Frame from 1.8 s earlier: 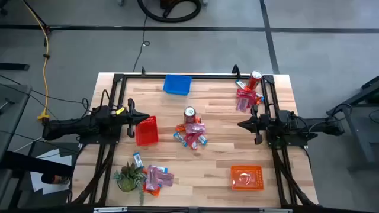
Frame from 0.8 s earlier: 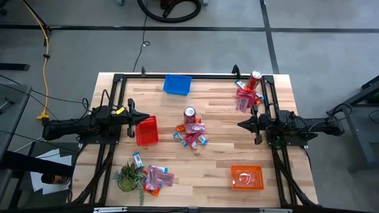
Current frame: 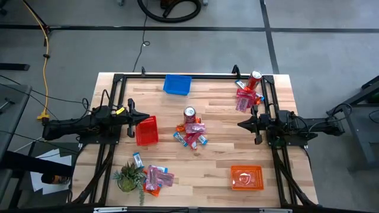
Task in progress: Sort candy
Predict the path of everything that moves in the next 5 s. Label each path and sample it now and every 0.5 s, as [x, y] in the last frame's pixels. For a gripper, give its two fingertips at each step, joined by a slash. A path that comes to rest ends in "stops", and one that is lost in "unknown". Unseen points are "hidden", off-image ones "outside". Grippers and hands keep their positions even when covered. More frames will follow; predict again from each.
robot's right gripper: [238, 125]/[238, 125] [238, 125]/[238, 125] [238, 124]/[238, 124] [238, 124]/[238, 124] [238, 125]/[238, 124] [238, 125]/[238, 125] [238, 125]/[238, 124] [244, 120]/[244, 120] [241, 87]/[241, 87] [252, 101]/[257, 101] [254, 100]/[262, 102]

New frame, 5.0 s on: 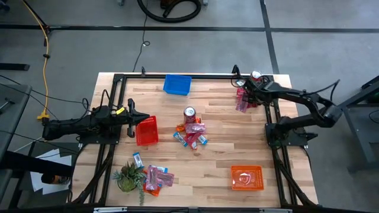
small orange candy bar: hidden hidden hidden hidden [204, 77] [179, 78] [174, 83] [171, 87] stops
robot's right gripper: [254, 100]/[262, 102] [255, 105]/[262, 105] [261, 102]/[263, 102] [236, 88]/[236, 88] [201, 83]/[201, 83] [178, 83]/[179, 83] [174, 82]/[180, 79] [207, 101]/[213, 95] [240, 101]/[248, 100] [246, 99]/[250, 93] [248, 96]/[248, 95]

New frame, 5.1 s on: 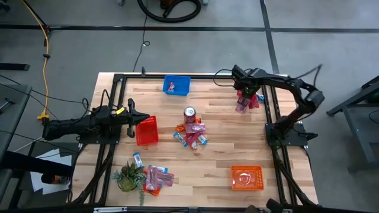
red candy packet: [245, 95] [214, 79] [204, 116] [219, 140] [234, 164] [243, 179] stops
robot's left gripper: [150, 116]/[150, 116] [150, 116]/[150, 116] [150, 116]/[150, 116] [150, 116]/[150, 116] [150, 116]/[150, 116] [150, 116]/[150, 116] [150, 116]/[150, 116] [150, 116]/[150, 116] [150, 116]/[150, 116] [147, 111]/[147, 111] [171, 128]/[173, 134]
robot's right gripper: [248, 95]/[249, 94] [216, 82]/[216, 82] [207, 120]/[207, 120] [245, 175]/[245, 175] [252, 176]/[252, 176] [252, 177]/[252, 176] [251, 182]/[249, 174] [215, 141]/[218, 133] [206, 121]/[210, 116] [213, 112]/[218, 108] [231, 104]/[236, 99]

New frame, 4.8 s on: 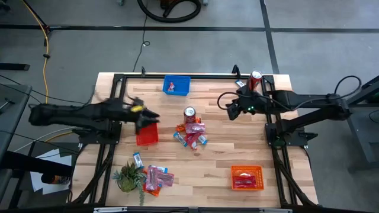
pink candy packet: [195, 128] [195, 128] [195, 128] [194, 128] [194, 128] [194, 133] [194, 134] [195, 134] [201, 134] [215, 145] [233, 164]
robot's left gripper: [161, 118]/[161, 123] [184, 134]/[188, 134] [188, 134]/[194, 134] [188, 131]/[191, 131] [193, 131]/[193, 131] [191, 135]/[191, 135] [190, 138]/[190, 138] [192, 134]/[192, 134] [190, 133]/[189, 133] [168, 119]/[168, 125] [175, 127]/[175, 132]
robot's right gripper: [226, 105]/[232, 101] [232, 104]/[238, 98] [233, 105]/[238, 100] [232, 104]/[237, 99] [224, 118]/[226, 112] [207, 136]/[204, 128] [197, 142]/[194, 133] [196, 144]/[193, 136] [198, 139]/[198, 139] [240, 150]/[240, 150] [253, 178]/[253, 178]

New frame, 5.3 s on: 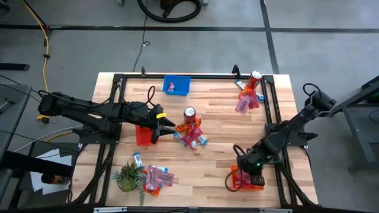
red candy packet: [192, 136] [192, 136] [192, 136] hidden hidden hidden [237, 169] [241, 174] [243, 177] stops
robot's left gripper: [175, 127]/[175, 132] [175, 124]/[174, 130] [172, 124]/[172, 130] [169, 120]/[168, 126] [163, 111]/[162, 117] [163, 110]/[161, 117] [162, 108]/[162, 114] [162, 107]/[162, 113] stops
robot's right gripper: [251, 176]/[251, 176] [253, 177]/[251, 169] [206, 149]/[205, 138] [192, 141]/[187, 133] [192, 139]/[190, 135] [191, 135]/[191, 135] [222, 148]/[222, 148] [249, 184]/[249, 184] [247, 184]/[247, 180] [236, 169]/[239, 160] [234, 105]/[243, 104]

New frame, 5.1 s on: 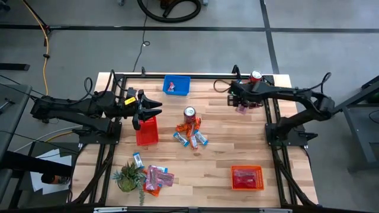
pink candy packet: [243, 105] [243, 105] [239, 105] [237, 122] [242, 166] [242, 171] [243, 176] stops
robot's left gripper: [162, 105]/[162, 111] [162, 105]/[162, 111] [162, 103]/[162, 109] [162, 101]/[162, 106] [161, 100]/[162, 106] [161, 99]/[162, 105] [161, 99]/[162, 105] [170, 119]/[170, 126] [152, 161]/[152, 168] [155, 169]/[160, 172] [149, 168]/[155, 171]
robot's right gripper: [237, 104]/[246, 104] [238, 104]/[245, 106] [240, 108]/[240, 109] [226, 117]/[226, 117] [245, 171]/[245, 171] [250, 183]/[250, 181] [253, 187]/[253, 177] [248, 150]/[252, 139] [244, 138]/[250, 127] [238, 134]/[244, 123] [236, 134]/[243, 125]

